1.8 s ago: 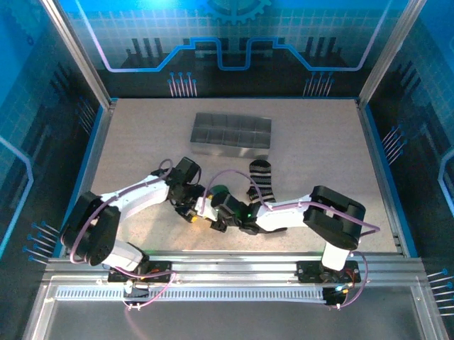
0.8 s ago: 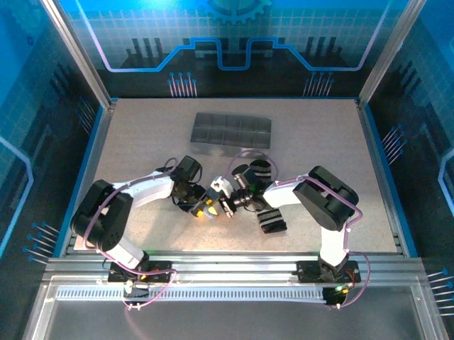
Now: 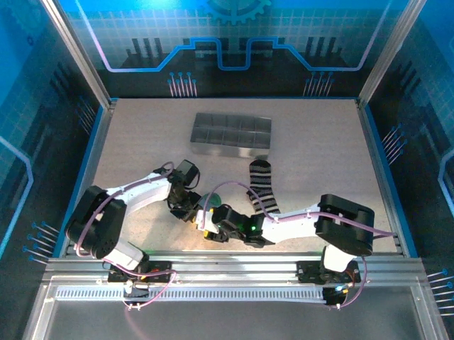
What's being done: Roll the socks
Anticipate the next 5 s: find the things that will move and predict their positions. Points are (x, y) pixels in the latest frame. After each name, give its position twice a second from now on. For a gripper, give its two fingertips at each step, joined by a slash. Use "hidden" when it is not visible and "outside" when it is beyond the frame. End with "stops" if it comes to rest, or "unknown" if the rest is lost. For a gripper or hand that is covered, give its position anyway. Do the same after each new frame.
green and gray sock: (205, 209) (205, 208) (200, 204) (203, 204) (208, 206) (208, 208) (207, 206) (206, 204) (209, 203) (213, 204) (207, 213)
robot's left gripper: (197, 219)/(199, 217) (197, 219)/(199, 216) (184, 219)/(199, 198) (190, 213)/(200, 199) (202, 210)/(205, 206) (200, 215)/(205, 210) (200, 214)/(204, 210) (192, 218)/(205, 202) (193, 213)/(205, 199) (205, 211)/(211, 205) (200, 217)/(202, 215)
robot's right gripper: (207, 229)/(211, 214) (204, 220)/(205, 217) (206, 212)/(206, 211) (209, 209)/(209, 209) (209, 213)/(212, 207) (211, 222)/(215, 207) (207, 216)/(209, 212) (210, 211)/(211, 211) (213, 209)/(214, 209) (215, 211)/(217, 208) (213, 224)/(219, 209)

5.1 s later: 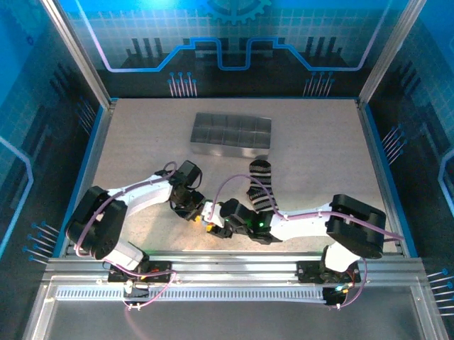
green and gray sock: (206, 215) (206, 214) (206, 212) (207, 210) (209, 210) (211, 210) (211, 210) (211, 210) (209, 209) (216, 205) (235, 163)
robot's left gripper: (200, 217)/(203, 215) (200, 217)/(203, 215) (192, 223)/(205, 208) (193, 214)/(204, 199) (198, 213)/(207, 202) (204, 209)/(208, 206) (204, 209)/(208, 205) (203, 209)/(207, 206) (194, 215)/(207, 202) (180, 199)/(196, 177) (176, 192)/(192, 170)
robot's right gripper: (210, 225)/(215, 210) (206, 220)/(209, 214) (209, 214)/(209, 214) (212, 212)/(212, 212) (215, 211)/(215, 211) (219, 211)/(225, 207) (210, 210)/(220, 203) (206, 210)/(212, 206) (207, 209)/(211, 207) (216, 206)/(221, 205) (234, 165)/(238, 167)

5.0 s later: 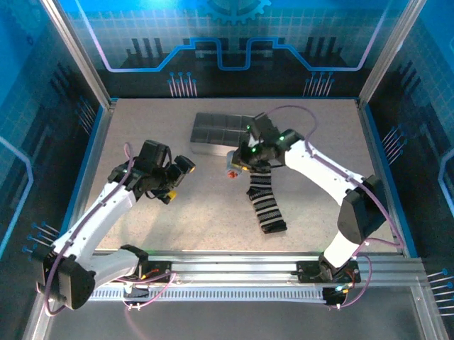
green and gray sock: (235, 163) (250, 143) (257, 139) (260, 140) stops
black striped sock: (264, 196) (264, 196) (264, 196) (264, 196) (264, 196) (264, 196) (264, 196) (250, 194) (217, 195) (209, 195) (209, 195)
robot's left gripper: (176, 191)/(192, 170) (175, 188)/(191, 168) (175, 188)/(191, 169) (177, 182)/(191, 164) (178, 169)/(190, 155) (178, 168)/(190, 154) (182, 176)/(195, 163) (193, 201)/(207, 188) (186, 209)/(200, 195) (185, 215)/(197, 202) (185, 225)/(194, 213)
robot's right gripper: (234, 164)/(239, 166) (256, 131)/(259, 135) (258, 138)/(260, 141) (264, 139)/(265, 142) (263, 135)/(266, 145) (267, 127)/(272, 140) (273, 167)/(285, 173) (252, 200)/(264, 203) (203, 197)/(215, 201) (230, 218)/(239, 201) (236, 233)/(234, 214)

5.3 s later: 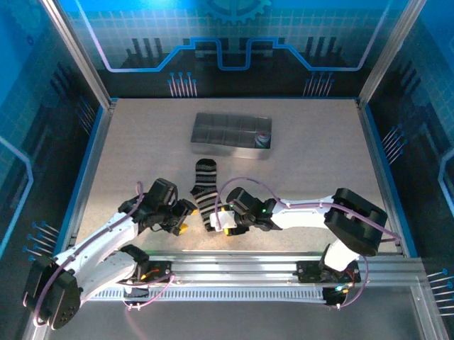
robot's left gripper: (187, 225)/(195, 213) (189, 225)/(197, 213) (187, 225)/(193, 216) (189, 220)/(189, 220) (194, 221)/(195, 220) (197, 221)/(197, 221) (197, 221)/(197, 221) (182, 221)/(188, 212) (179, 225)/(186, 213) (190, 227)/(196, 214) (195, 222)/(195, 221)
robot's right gripper: (227, 228)/(224, 213) (221, 235)/(220, 234) (210, 228)/(210, 227) (209, 227)/(209, 227) (209, 226)/(209, 226) (217, 229)/(218, 219) (214, 232)/(211, 221) (207, 223)/(207, 222) (205, 222)/(205, 221) (206, 221)/(206, 220) (207, 224)/(209, 220)

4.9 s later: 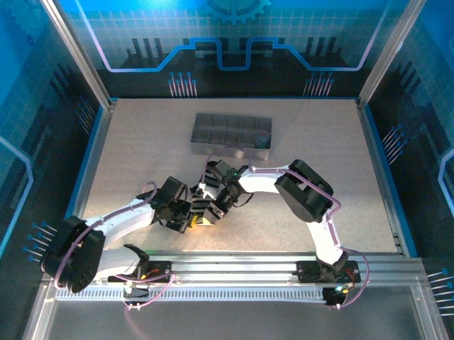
black striped sock: (205, 193) (206, 193) (206, 193) (205, 192) (203, 191) (205, 191) (209, 191) (209, 191) (208, 191) (210, 192) (214, 193)
robot's left gripper: (195, 221)/(195, 221) (196, 222)/(196, 222) (195, 222)/(195, 222) (183, 226)/(189, 215) (183, 223)/(188, 210) (192, 220)/(195, 212) (196, 215)/(196, 215) (196, 215)/(196, 215) (181, 218)/(187, 205) (191, 220)/(196, 210) (200, 211)/(200, 210)
robot's right gripper: (206, 223)/(207, 221) (210, 236)/(208, 217) (205, 222)/(204, 216) (203, 220)/(203, 220) (199, 217)/(200, 216) (200, 215)/(200, 215) (210, 228)/(212, 213) (205, 217)/(205, 212) (204, 215)/(204, 215) (205, 213)/(206, 213) (207, 212)/(208, 212)

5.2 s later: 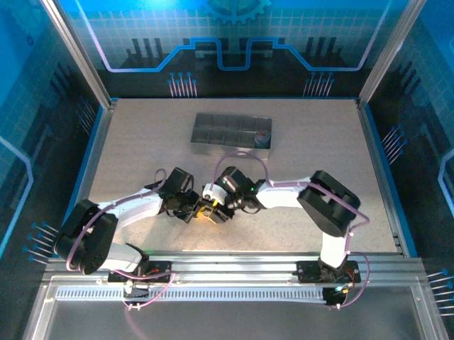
robot's left gripper: (202, 211)/(202, 211) (200, 215)/(200, 215) (198, 215)/(198, 215) (189, 220)/(198, 207) (196, 220)/(205, 207) (203, 212)/(204, 211) (199, 219)/(199, 218) (199, 218)/(200, 218) (196, 219)/(199, 215) (182, 219)/(192, 203) (194, 221)/(202, 209)
robot's right gripper: (211, 217)/(213, 210) (211, 223)/(212, 207) (208, 216)/(208, 216) (212, 217)/(212, 217) (214, 215)/(214, 214) (214, 213)/(215, 213) (218, 236)/(220, 220) (210, 227)/(211, 213) (209, 220)/(209, 219) stops

